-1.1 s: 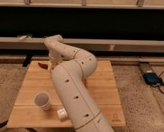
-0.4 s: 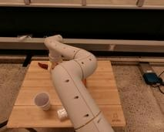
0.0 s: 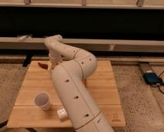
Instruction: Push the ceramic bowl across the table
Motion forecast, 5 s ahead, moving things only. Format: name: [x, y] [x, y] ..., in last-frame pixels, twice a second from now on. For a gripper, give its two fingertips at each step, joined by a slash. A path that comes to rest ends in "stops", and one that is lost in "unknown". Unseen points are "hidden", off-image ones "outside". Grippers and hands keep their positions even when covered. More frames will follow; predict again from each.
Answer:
orange ceramic bowl: [74, 82] [74, 82] hidden [74, 82] [74, 82] [75, 81] [76, 80] [78, 79] [81, 77] [84, 75] [87, 72]
robot's right gripper: [49, 72]/[61, 65] [49, 72]/[61, 65] [49, 72]/[60, 64] [50, 81]/[63, 71] [59, 86]/[73, 77] [59, 89]/[73, 80] [61, 88]/[74, 80] [67, 87]/[80, 79] [71, 85]/[85, 78] [75, 83]/[88, 76] [78, 80]/[91, 75]

